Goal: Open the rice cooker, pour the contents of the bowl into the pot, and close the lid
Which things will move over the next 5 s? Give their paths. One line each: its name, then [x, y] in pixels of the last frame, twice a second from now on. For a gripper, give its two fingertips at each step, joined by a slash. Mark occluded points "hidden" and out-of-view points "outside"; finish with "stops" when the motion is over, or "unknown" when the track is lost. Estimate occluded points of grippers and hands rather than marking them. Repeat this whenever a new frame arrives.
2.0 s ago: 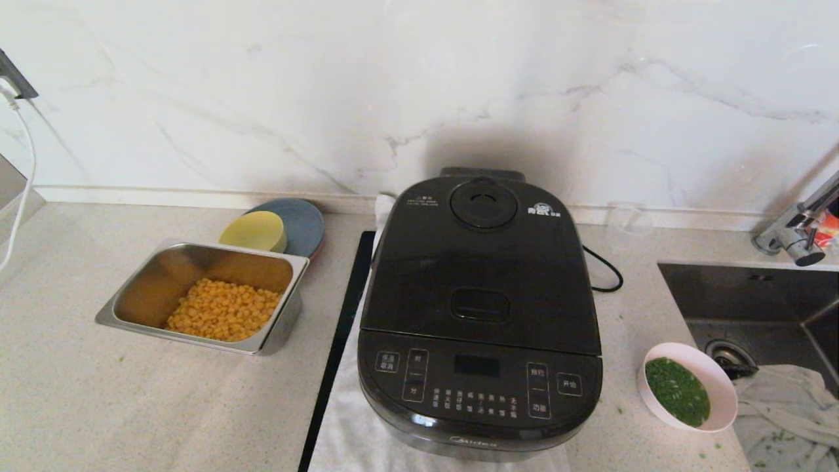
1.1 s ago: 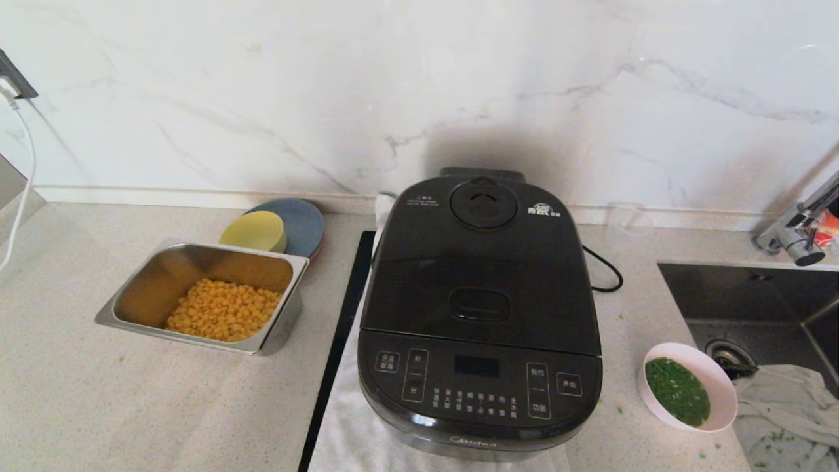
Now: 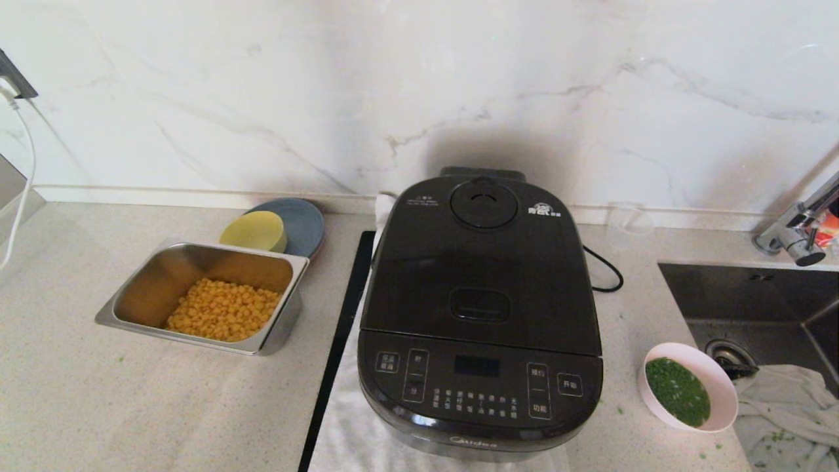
rice cooker lid: [480, 266] [480, 266] [480, 266] [480, 266] [480, 266] [480, 266] [480, 266] [483, 260] [492, 232] [500, 184] [508, 135]
left gripper: outside [256, 138]/[258, 146] [430, 182]/[432, 190] [470, 258]/[471, 265] [477, 287]/[478, 293] [481, 296]/[482, 302] [484, 300]/[485, 306] [483, 284]/[484, 290] [470, 242]/[471, 249] [432, 266]/[434, 274] [395, 289]/[396, 299]

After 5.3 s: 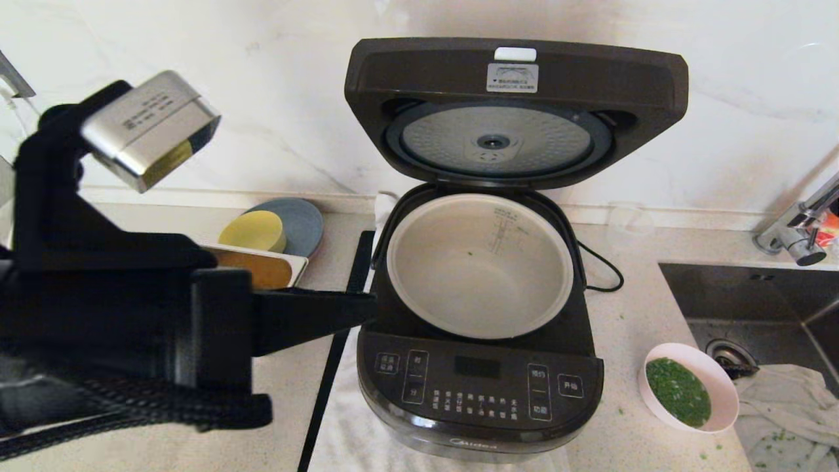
rice cooker lid: [513, 109] [513, 105] [513, 101] [512, 94] [511, 76] [506, 69] [510, 76] stops
left gripper: [375, 302]/[376, 312] [422, 228]/[423, 238] [469, 155]/[470, 163] [505, 89]/[506, 97] [501, 59]/[503, 67] [505, 46]/[506, 54] [473, 83]/[474, 91] [353, 181]/[354, 189] outside outside outside

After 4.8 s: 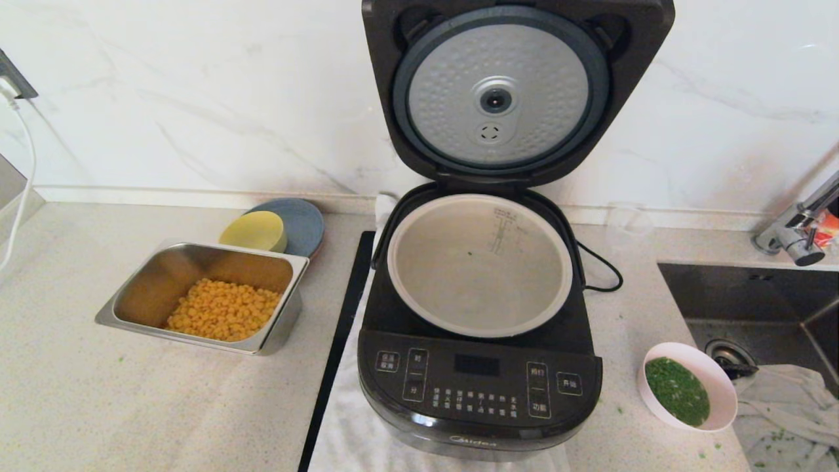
right gripper: outside outside outside outside outside outside outside [815, 254]/[815, 261] [804, 251]/[804, 258] [795, 247]/[795, 254] [790, 240]/[790, 246]

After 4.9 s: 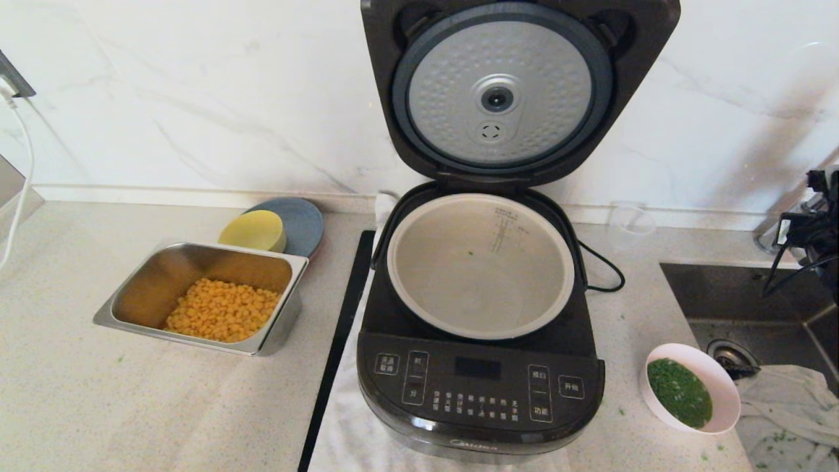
right gripper: [791, 240]/[791, 246] [786, 237]/[786, 244] [786, 241]/[786, 248] [787, 250]/[787, 256] [789, 262]/[789, 269] [759, 280]/[759, 287] [757, 300]/[757, 307] [776, 357]/[776, 364] [779, 422]/[780, 428] [756, 444]/[757, 450] [730, 437]/[731, 444]

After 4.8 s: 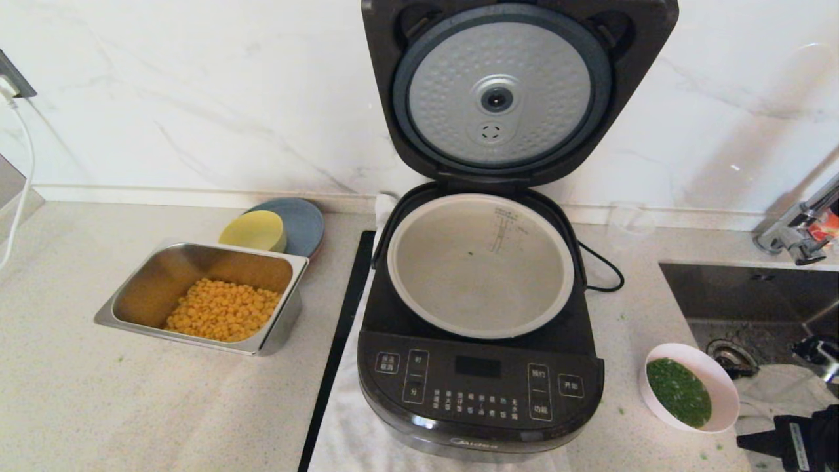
pink bowl of chopped greens: [688, 388] [688, 388] [688, 388] [688, 388] [689, 389] [697, 406] [702, 405] [744, 385] [799, 360] [836, 344] hidden
right gripper: [737, 438]/[738, 444] [719, 437]/[721, 443] [706, 422]/[711, 435] [695, 412]/[704, 429] [696, 417]/[702, 428] [712, 420]/[715, 428] [720, 414]/[722, 422] outside outside outside outside

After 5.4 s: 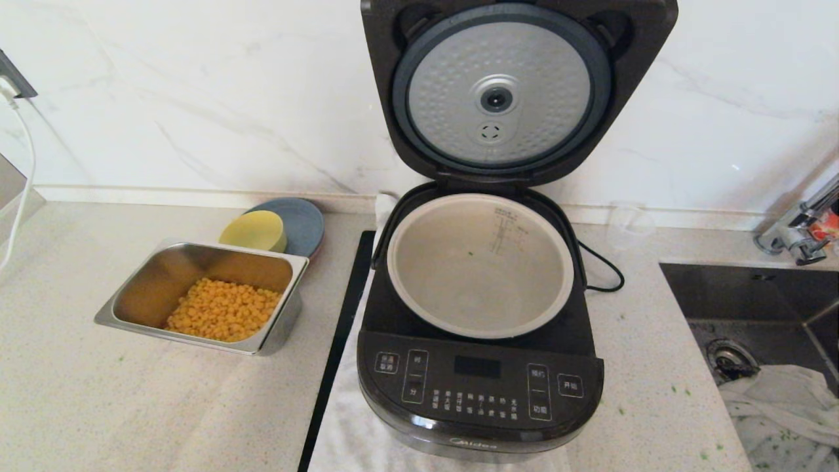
pink bowl of chopped greens: hidden hidden [836, 334] [803, 321] [754, 298] [702, 277] [634, 267] [555, 255] [485, 239] [464, 233] [478, 226]
right gripper: outside outside outside [805, 332]/[810, 344] [785, 314]/[790, 325] [740, 286]/[746, 297] [677, 270]/[682, 281] [593, 258]/[598, 268] [515, 248]/[519, 257] [494, 242]/[498, 250] [506, 233]/[510, 241]

